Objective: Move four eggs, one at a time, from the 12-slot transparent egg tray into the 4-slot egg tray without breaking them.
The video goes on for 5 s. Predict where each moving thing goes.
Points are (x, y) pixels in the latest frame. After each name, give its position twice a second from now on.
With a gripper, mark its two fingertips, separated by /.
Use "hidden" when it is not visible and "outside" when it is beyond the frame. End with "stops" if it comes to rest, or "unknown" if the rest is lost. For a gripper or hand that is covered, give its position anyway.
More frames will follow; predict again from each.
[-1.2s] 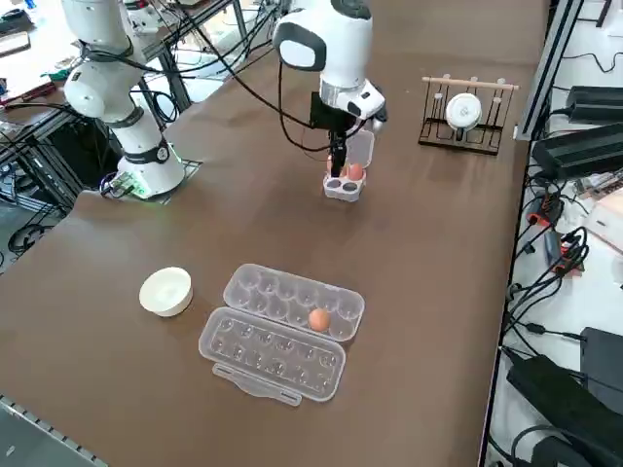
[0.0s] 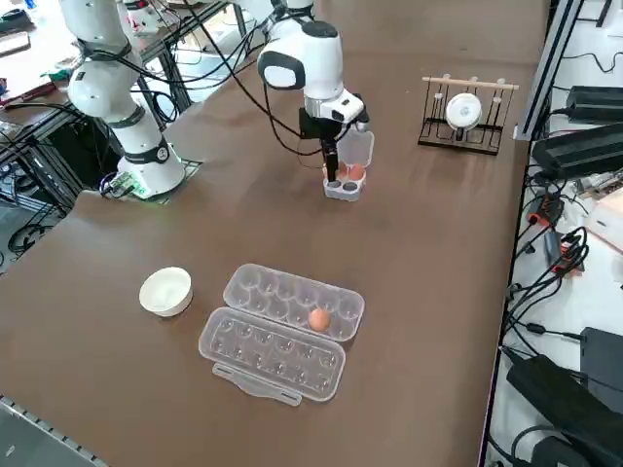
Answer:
gripper: (331, 180)/(328, 167) (330, 181)/(325, 169) (329, 183)/(324, 170) (330, 185)/(323, 166) (330, 185)/(323, 165) (329, 182)/(321, 159) (325, 196)/(314, 172) (320, 209)/(306, 185) (324, 232)/(305, 207) (331, 247)/(307, 224) (344, 259)/(313, 241)

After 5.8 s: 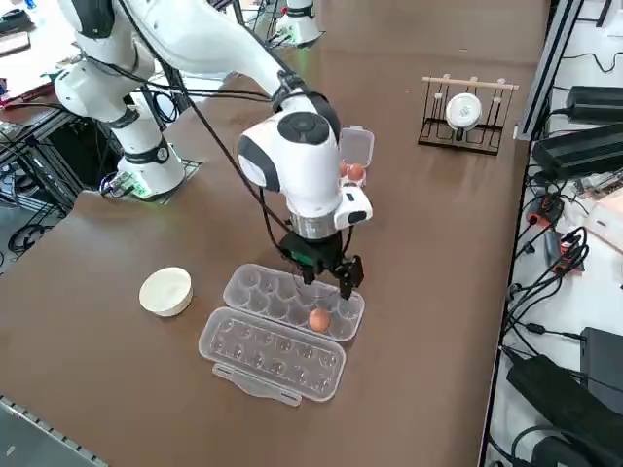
brown egg: (319, 319) (319, 319) (319, 319) (319, 319) (319, 319) (319, 319) (319, 319) (319, 319) (319, 319) (326, 298) (327, 273)
gripper: (346, 296)/(309, 281) (348, 307)/(310, 293) (343, 320)/(305, 305) (339, 323)/(302, 308) (338, 324)/(303, 310) (341, 324)/(307, 311) (339, 325)/(307, 313) (333, 325)/(310, 317) (333, 325)/(310, 317) (338, 309)/(314, 301) (339, 276)/(316, 267)

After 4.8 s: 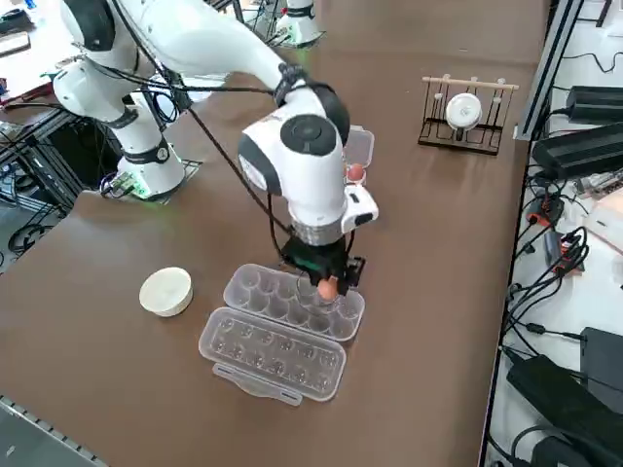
brown egg: (329, 287) (325, 259) (327, 232) (331, 205) (336, 191) (341, 180) (346, 171) (350, 166) (351, 165) (349, 167) (348, 170)
gripper: (341, 291)/(317, 282) (337, 264)/(315, 253) (333, 236)/(314, 221) (338, 213)/(323, 196) (344, 198)/(333, 180) (347, 183)/(340, 165) (350, 182)/(346, 166) (351, 176)/(350, 162) (354, 168)/(355, 155) (351, 171)/(352, 159) (347, 177)/(348, 164)

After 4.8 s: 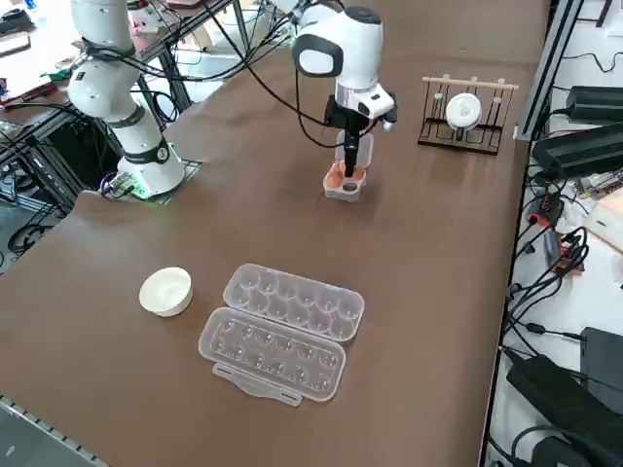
brown egg: (349, 168) (348, 172) (348, 176) (348, 180) stops
gripper: (348, 175)/(349, 162) (347, 179)/(348, 166) (346, 182)/(347, 169) (346, 184)/(347, 162) (347, 183)/(349, 161) (358, 178)/(360, 156) (362, 165)/(366, 141) (354, 129)/(364, 103) (325, 88)/(344, 64) (309, 68)/(330, 45) (308, 65)/(329, 42)

